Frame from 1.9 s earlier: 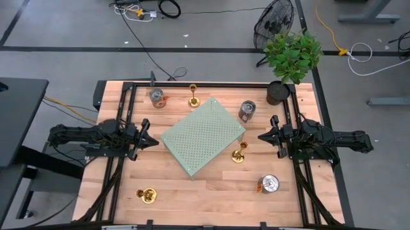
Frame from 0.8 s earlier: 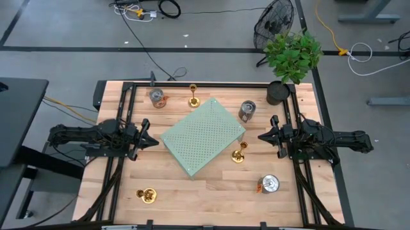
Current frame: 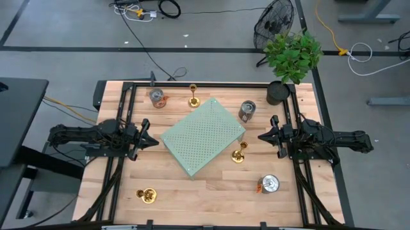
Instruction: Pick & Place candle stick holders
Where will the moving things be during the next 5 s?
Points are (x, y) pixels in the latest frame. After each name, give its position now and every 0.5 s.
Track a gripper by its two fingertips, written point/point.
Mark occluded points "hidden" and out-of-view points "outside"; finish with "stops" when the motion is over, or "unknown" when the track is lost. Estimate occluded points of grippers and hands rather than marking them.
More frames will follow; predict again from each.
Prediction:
robot's right gripper: (259, 138)/(259, 137) (259, 138)/(259, 137) (259, 138)/(259, 137) (259, 138)/(259, 137) (259, 137)/(259, 137) (261, 130)/(261, 130) (267, 125)/(267, 125) (277, 116)/(277, 116) (279, 110)/(279, 110) (278, 106)/(278, 106) (279, 99)/(279, 99)

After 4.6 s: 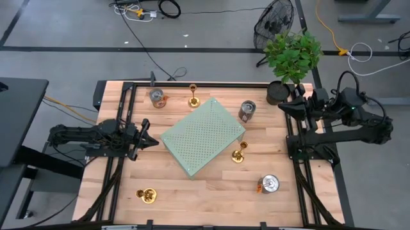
robot's right gripper: (278, 105)/(278, 105) (278, 98)/(278, 98) (267, 101)/(267, 101) (265, 102)/(265, 102) (266, 96)/(266, 96) (273, 96)/(273, 96) (277, 97)/(277, 96) (278, 100)/(278, 100) (276, 110)/(277, 109) (274, 113)/(277, 108) (273, 114)/(278, 106)

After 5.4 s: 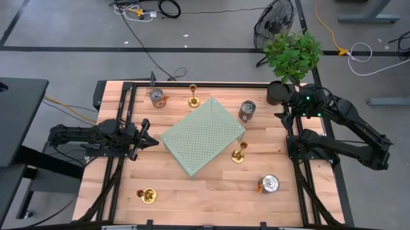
robot's right gripper: (272, 114)/(279, 104) (272, 113)/(282, 101) (272, 112)/(282, 102) (273, 112)/(283, 101) (272, 114)/(281, 104) (271, 116)/(280, 106) (270, 116)/(278, 106) (265, 116)/(273, 106) (261, 116)/(268, 105) (257, 116)/(264, 105) (252, 114)/(260, 104)

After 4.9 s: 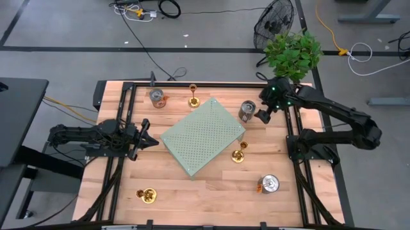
robot's right gripper: (253, 115)/(260, 104) (248, 111)/(256, 100) (244, 109)/(252, 98) (244, 110)/(252, 99) (244, 111)/(252, 100) (243, 109)/(251, 98) (243, 108)/(251, 97) (242, 109)/(250, 98) stops

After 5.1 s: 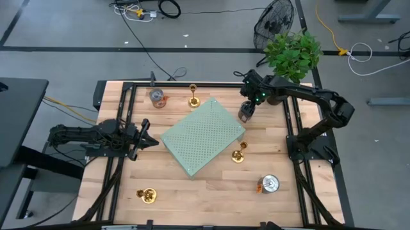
dark metal can: (247, 111) (247, 111) (247, 111) (247, 111) (247, 111) (247, 111) (247, 110) (248, 108) (248, 107) (250, 102) (251, 98)
robot's right gripper: (241, 111)/(248, 100) (241, 111)/(248, 100) (242, 113)/(248, 101) (243, 115)/(249, 103) (242, 114)/(248, 103) (242, 114)/(248, 103) (242, 114)/(248, 103) (244, 112)/(249, 101) (245, 110)/(250, 98) (246, 105)/(252, 93) (248, 101)/(254, 88)

